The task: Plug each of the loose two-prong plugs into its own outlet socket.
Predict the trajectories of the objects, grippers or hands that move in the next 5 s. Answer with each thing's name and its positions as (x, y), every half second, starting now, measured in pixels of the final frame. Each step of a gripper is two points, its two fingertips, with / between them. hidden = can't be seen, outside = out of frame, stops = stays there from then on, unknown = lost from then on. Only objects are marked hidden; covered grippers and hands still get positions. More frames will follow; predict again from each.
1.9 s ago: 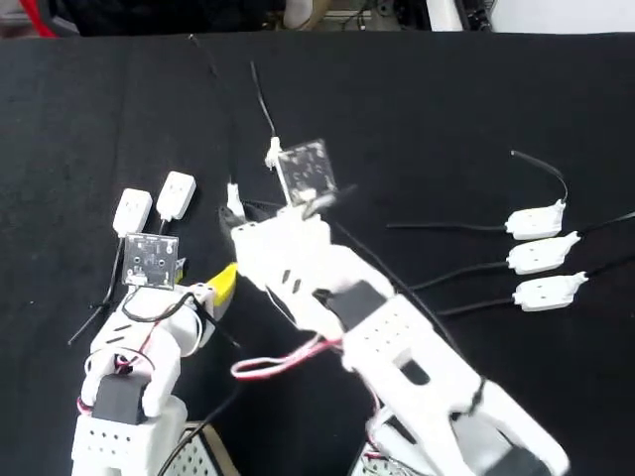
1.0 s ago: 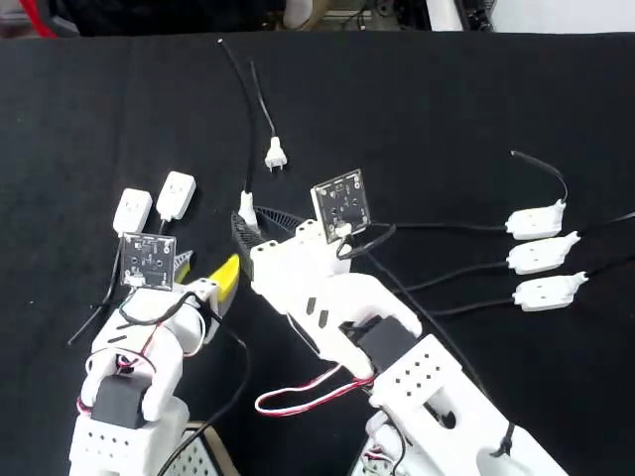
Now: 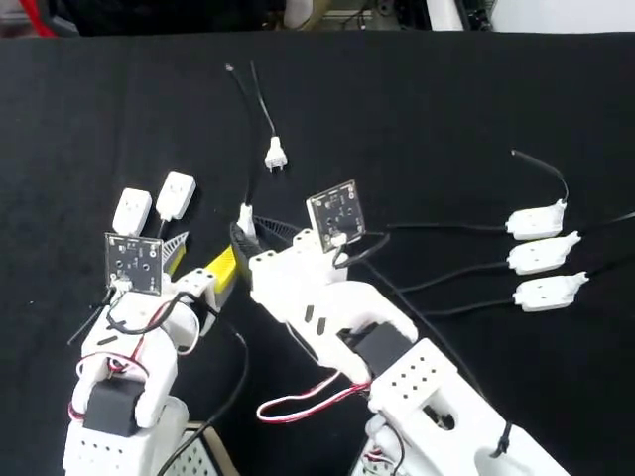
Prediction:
white two-prong plug with black cord: (246, 221) (244, 224) (242, 235) (320, 190) hidden hidden hidden hidden hidden hidden hidden
left gripper: (189, 232)/(232, 245) (182, 224)/(230, 229) (165, 216)/(217, 215) (79, 242)/(132, 228) (104, 223)/(159, 218) (100, 219)/(149, 219) (106, 212)/(149, 210) (110, 213)/(151, 214) (172, 261)/(202, 280) (233, 311)/(254, 346) (239, 316)/(260, 355)
right gripper: (232, 224)/(253, 217) (233, 227)/(256, 220) (232, 239)/(250, 230) (309, 197)/(329, 189) (365, 196)/(385, 190) (373, 198)/(393, 192) (375, 198)/(395, 192) (375, 198)/(395, 192) (375, 198)/(395, 192) (378, 198)/(398, 192) (391, 196)/(411, 191)

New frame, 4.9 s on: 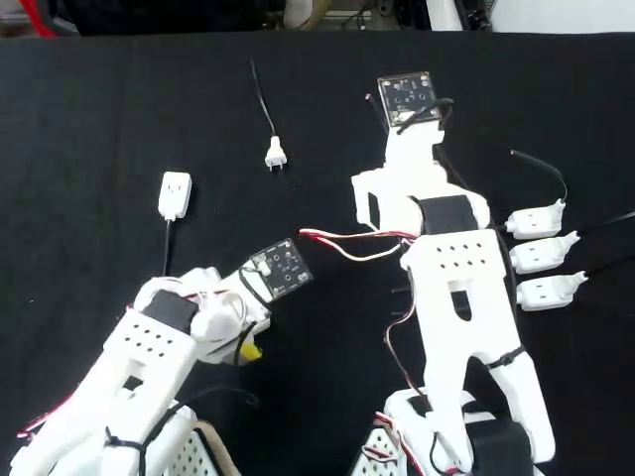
left gripper: (238, 315)/(260, 354) (242, 318)/(262, 359) (245, 319)/(264, 363) (253, 326)/(271, 375) (252, 317)/(271, 360) (247, 309)/(262, 345) (252, 313)/(271, 355) (251, 317)/(271, 363) (256, 314)/(280, 357) (265, 315)/(291, 356) (269, 317)/(293, 358)

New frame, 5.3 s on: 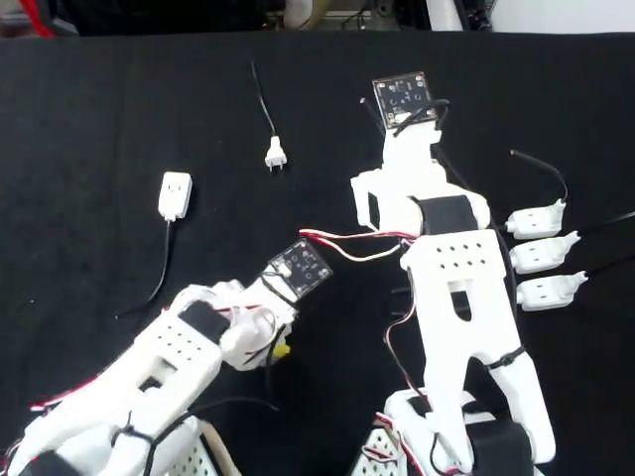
white outlet socket with black cord: (266, 334) (268, 337) hidden hidden hidden hidden hidden hidden (255, 335) (248, 322) (246, 323)
left gripper: (264, 311)/(289, 351) (266, 312)/(290, 355) (279, 324)/(302, 370) (277, 325)/(299, 370) (269, 321)/(291, 364) (261, 318)/(283, 359) (262, 308)/(287, 346) (262, 300)/(288, 333) (250, 307)/(272, 333) (236, 296)/(260, 326) (192, 293)/(225, 315)
right gripper: (391, 196)/(411, 191) (391, 196)/(411, 191) (391, 196)/(411, 191) (391, 196)/(411, 191) (391, 196)/(411, 191) (391, 196)/(411, 191) (391, 196)/(411, 191) (391, 196)/(411, 191) (391, 196)/(411, 191) (391, 196)/(411, 191) (350, 232)/(368, 224)

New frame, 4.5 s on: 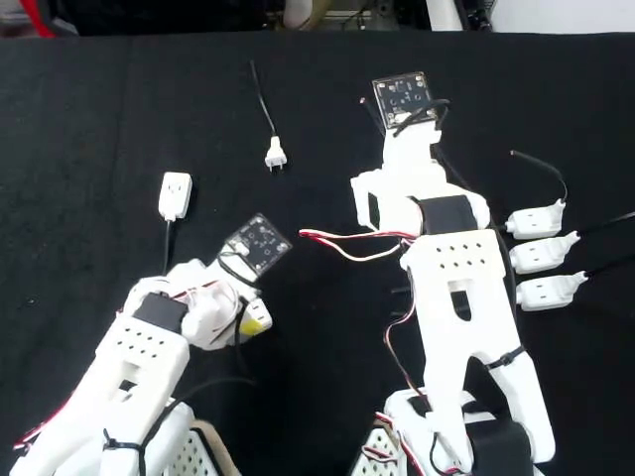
left gripper: (236, 296)/(260, 326) (192, 293)/(225, 315) (148, 290)/(190, 303) (104, 288)/(156, 292) stops
right gripper: (391, 196)/(411, 191) (350, 232)/(368, 224) (309, 267)/(326, 258) (268, 302)/(284, 291) (264, 307)/(279, 296) (255, 316)/(271, 304) (256, 315)/(272, 303) (264, 316)/(280, 304) (270, 317)/(286, 305) stops

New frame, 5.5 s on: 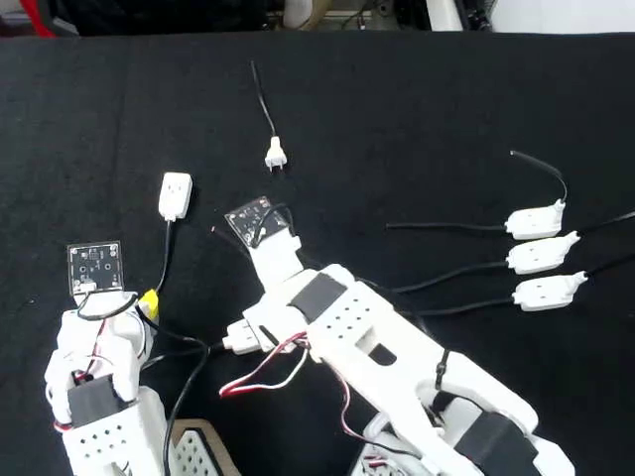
white outlet socket with black cord: (249, 334) (250, 333) (242, 334) (242, 334) (248, 333) (329, 294) (451, 259) (519, 250) (531, 241) (525, 240) (520, 237)
right gripper: (265, 319)/(281, 307) (269, 317)/(285, 305) (259, 322)/(274, 310) (258, 321)/(274, 309) (262, 318)/(278, 306) (341, 278)/(358, 267) (463, 246)/(481, 236) (526, 237)/(544, 228) (533, 229)/(556, 221) (517, 209)/(554, 205) (430, 171)/(468, 166)

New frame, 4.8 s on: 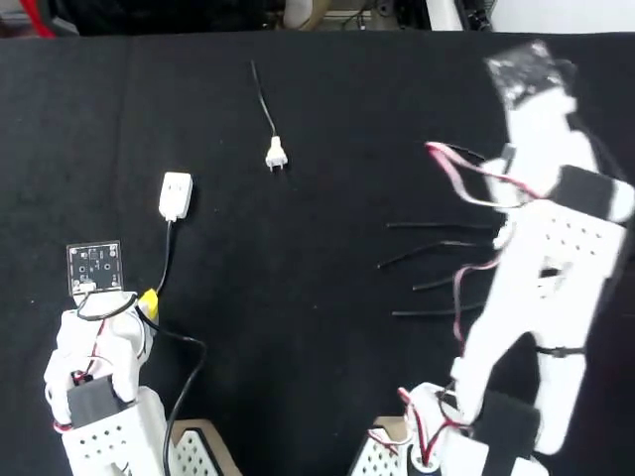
white two-prong plug with black cord: (276, 154) (276, 154) hidden hidden hidden hidden (283, 211) (315, 283) (324, 326) (321, 335) (321, 335)
right gripper: (504, 180)/(544, 180) (319, 158)/(355, 144) (271, 161)/(306, 147) (261, 166)/(293, 153) (264, 173)/(289, 162) (266, 183)/(284, 174) (271, 210)/(290, 200) (301, 281)/(320, 270) (309, 322)/(328, 311) (307, 331)/(325, 320) (305, 332)/(331, 317)

